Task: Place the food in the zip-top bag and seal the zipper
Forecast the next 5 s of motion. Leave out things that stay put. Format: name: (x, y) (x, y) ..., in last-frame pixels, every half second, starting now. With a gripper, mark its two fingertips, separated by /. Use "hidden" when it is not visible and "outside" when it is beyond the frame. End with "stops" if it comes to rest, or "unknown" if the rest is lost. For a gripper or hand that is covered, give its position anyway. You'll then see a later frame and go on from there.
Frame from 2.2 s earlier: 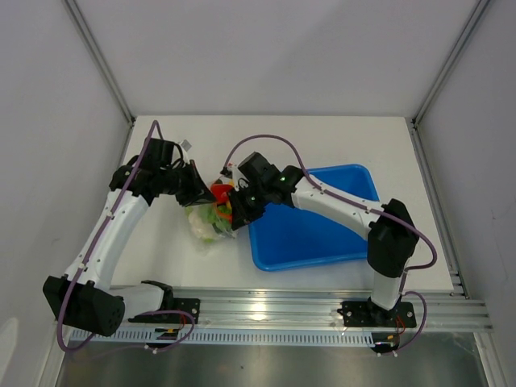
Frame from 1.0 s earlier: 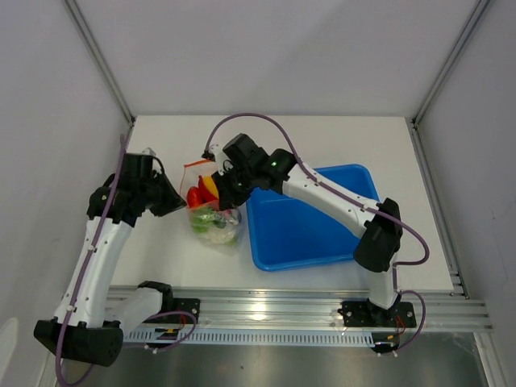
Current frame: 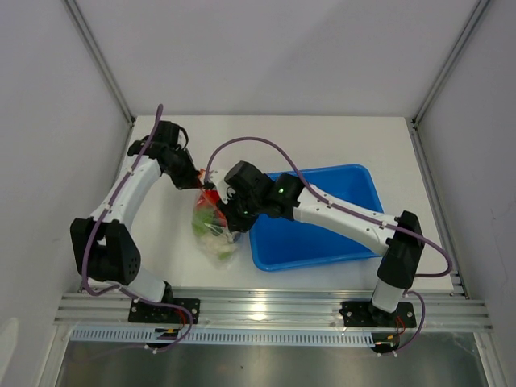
clear zip-top bag with orange zipper and toy food: (216, 221) (211, 219) (205, 223) (207, 228) (211, 235) (211, 233) (212, 233) (213, 234) stops
robot's left gripper: (201, 186)/(201, 186) (177, 195)/(177, 195) (180, 235)/(180, 235) (166, 235)/(168, 233) (159, 233)/(176, 222) (195, 200)/(213, 209) (210, 197)/(225, 221) (219, 193)/(230, 223) (230, 200)/(237, 229) (229, 202)/(236, 227) (229, 214)/(231, 219)
robot's right gripper: (231, 228)/(231, 227) (245, 215)/(245, 214) (247, 216)/(248, 215) (244, 213)/(245, 212) (243, 226)/(244, 225) (239, 227)/(239, 226) (238, 226)/(239, 225) (240, 226)/(240, 225) (241, 225)/(241, 224) (240, 224)/(240, 223) (238, 220)/(239, 219)

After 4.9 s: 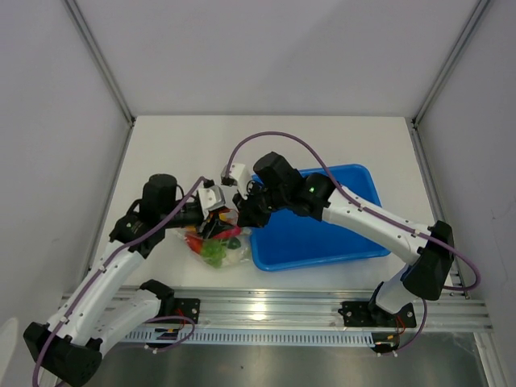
robot's left gripper: (230, 211)/(234, 226) (226, 216)/(226, 216) (225, 217)/(225, 217) (226, 220)/(226, 220) (227, 222)/(227, 222) (227, 223)/(227, 223) (220, 209)/(232, 223) (231, 206)/(239, 221) (237, 205)/(240, 221) (236, 213)/(236, 214) (227, 218)/(227, 218)
robot's right gripper: (239, 223)/(240, 222) (234, 221)/(243, 205) (246, 224)/(261, 203) (243, 220)/(247, 212) (239, 220)/(241, 217) (237, 219)/(237, 219) (238, 218)/(238, 218) (238, 221)/(238, 221) (239, 224)/(239, 224) (242, 221)/(242, 221) (239, 217)/(239, 217)

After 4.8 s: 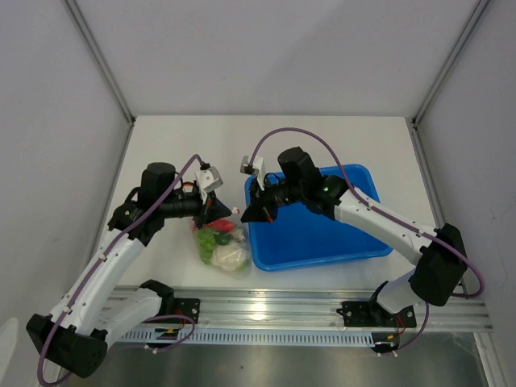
clear zip-top bag with orange zipper and toy food: (220, 233) (218, 235) (218, 235) (215, 237) (215, 239) (217, 239) (217, 240) (211, 244) (199, 252) (202, 250) (205, 248)
robot's left gripper: (231, 212)/(231, 212) (224, 217)/(224, 217) (222, 219)/(222, 219) (219, 221)/(219, 221) (207, 211)/(215, 219) (214, 210)/(224, 222) (221, 217)/(224, 220) (219, 218)/(220, 219) (207, 219)/(208, 219) stops
robot's right gripper: (241, 220)/(241, 220) (236, 221)/(238, 214) (227, 230)/(230, 221) (222, 225)/(222, 225) (218, 225)/(218, 225) (218, 229)/(218, 229) (219, 230)/(219, 230) (219, 227)/(219, 227) (205, 225)/(205, 225) (206, 226)/(206, 226) (205, 220)/(205, 220)

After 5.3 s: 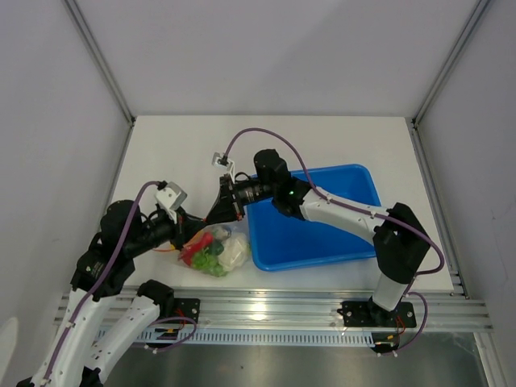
robot's right gripper: (204, 223)/(204, 223) (207, 238)/(207, 232) (201, 240)/(201, 236) (202, 245)/(201, 239) (201, 243)/(201, 243) (202, 233)/(202, 233) (202, 227)/(202, 227) (202, 223)/(202, 223) (203, 225)/(204, 224) (205, 230)/(205, 227) (204, 237)/(204, 233)

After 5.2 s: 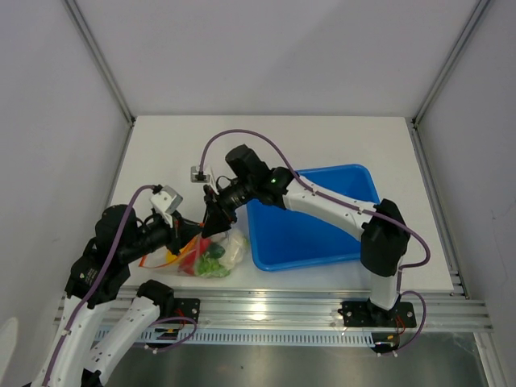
robot's left gripper: (202, 226)/(202, 226) (201, 226)/(202, 226) (197, 221)/(198, 222) (192, 220)/(194, 221) (194, 223)/(195, 223) (190, 226)/(191, 227) stops
robot's right gripper: (202, 237)/(202, 231) (198, 239)/(198, 239) (194, 227)/(194, 227) (194, 221)/(194, 221) (196, 217)/(196, 217) (201, 219)/(202, 212) (202, 222)/(203, 210) (194, 222)/(194, 212) (191, 224)/(190, 218) (191, 225)/(191, 221) (191, 223)/(191, 223)

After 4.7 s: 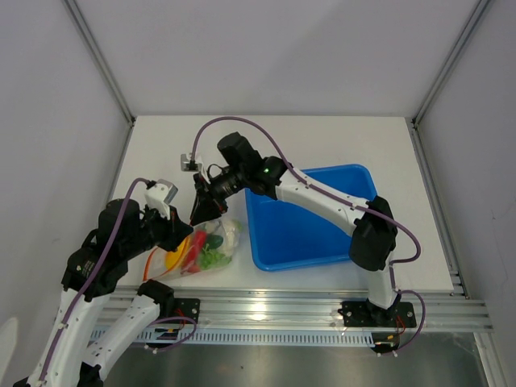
robot's right gripper: (191, 224)/(191, 221) (190, 222)/(190, 222) (194, 214)/(194, 214) (213, 193)/(213, 193) (197, 213)/(196, 206) (192, 219)/(192, 215) (191, 221)/(191, 220) (189, 218)/(189, 218) (210, 188)/(210, 188) (197, 218)/(196, 209) (194, 232)/(192, 226)

